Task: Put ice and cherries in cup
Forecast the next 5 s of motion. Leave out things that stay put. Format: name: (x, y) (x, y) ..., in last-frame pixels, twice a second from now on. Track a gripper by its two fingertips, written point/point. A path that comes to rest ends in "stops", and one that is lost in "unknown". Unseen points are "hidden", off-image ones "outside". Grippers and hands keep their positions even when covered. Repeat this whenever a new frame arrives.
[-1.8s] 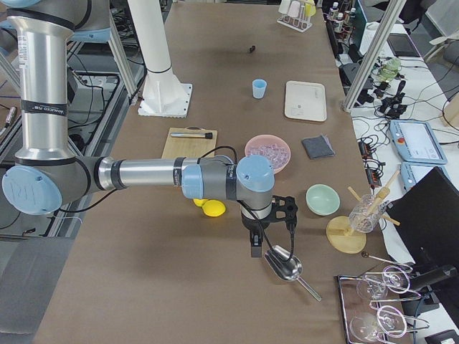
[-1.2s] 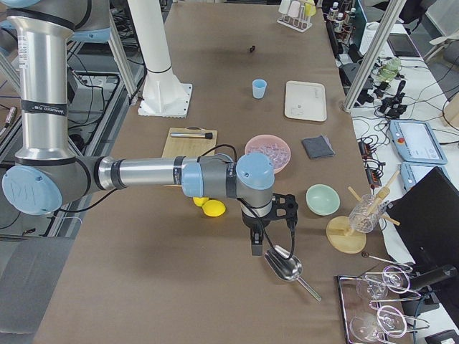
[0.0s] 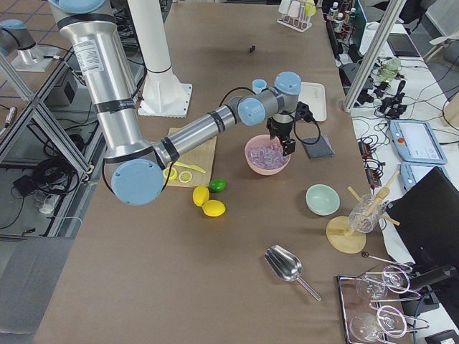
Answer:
clear ice cube: (279, 158) (279, 158) (279, 158) (279, 158) (278, 156) (277, 152) (275, 147) (271, 129) (266, 106) (261, 84) hidden
robot's right gripper: (273, 141)/(285, 156) (275, 140)/(284, 154) (278, 145)/(286, 159) (274, 143)/(281, 158) (271, 149)/(276, 161) (268, 150)/(273, 159) (269, 143)/(272, 151) (271, 113)/(274, 120) (265, 81)/(266, 87) (261, 75)/(261, 80) (260, 73)/(261, 81)

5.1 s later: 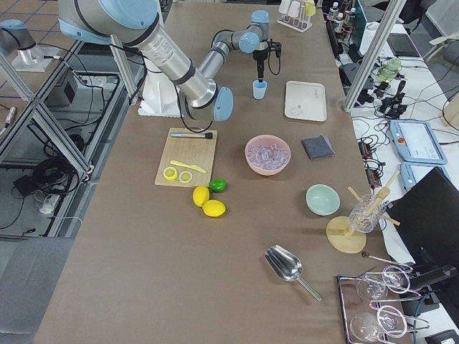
clear ice cube: (264, 158) (264, 158) (264, 158) (264, 158) (264, 158) (264, 158) (264, 153) (266, 136) (267, 120) (268, 110) hidden
robot's right gripper: (260, 72)/(261, 82) (260, 98)/(263, 109) (262, 129)/(268, 140) (267, 144)/(273, 155) (266, 150)/(270, 156) (262, 152)/(266, 158) (260, 153)/(263, 159) (261, 154)/(263, 158) (267, 136)/(269, 139) (263, 97)/(264, 100) (263, 79)/(263, 82)

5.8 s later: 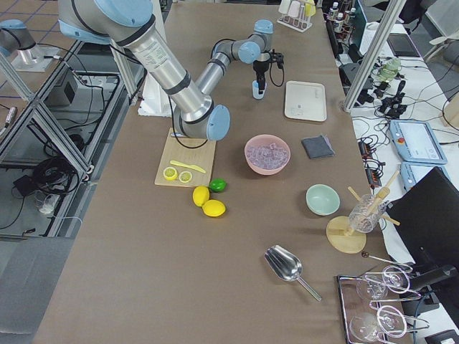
dark cherries: (252, 49) (252, 49) (252, 49) (252, 49) (252, 49) (252, 49) (250, 50) (249, 50) (260, 51) (266, 54) (264, 61)
robot's left gripper: outside/(270, 3) (269, 13)/(268, 18) (266, 32)/(266, 37) (260, 41)/(259, 47) (254, 45)/(252, 51) (252, 46)/(251, 52) (253, 49)/(252, 52) (253, 49)/(252, 51) (261, 47)/(261, 49) (273, 49)/(273, 51) (270, 63)/(270, 65)
robot's right gripper: (258, 83)/(260, 93) (271, 126)/(279, 141) (272, 192)/(285, 213) (266, 223)/(278, 248) stops

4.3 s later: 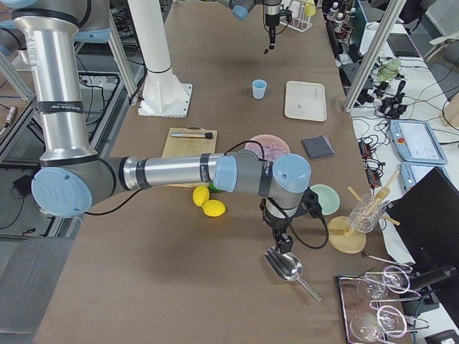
dark cherries: (267, 51) (265, 59) (263, 66) (262, 72) hidden hidden hidden hidden hidden hidden hidden
robot's left gripper: (271, 48)/(271, 50) (271, 58)/(272, 60) (267, 67)/(268, 69) (266, 67)/(267, 70) (266, 68)/(266, 70) (264, 63)/(265, 69) (270, 36)/(272, 43) (284, 5)/(284, 11) outside/(275, 0) outside outside
robot's right gripper: (266, 223)/(278, 248) (266, 223)/(278, 249) (266, 224)/(277, 251) (265, 219)/(273, 246) (265, 216)/(272, 243) (266, 216)/(273, 243) (267, 215)/(275, 242) (267, 214)/(275, 241) (265, 215)/(273, 242) (264, 216)/(272, 243) (262, 218)/(269, 246)

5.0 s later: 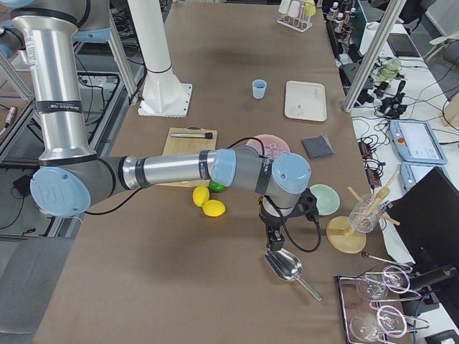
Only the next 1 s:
robot's right gripper: (262, 218)/(269, 246) (257, 222)/(263, 249) (256, 224)/(262, 252)

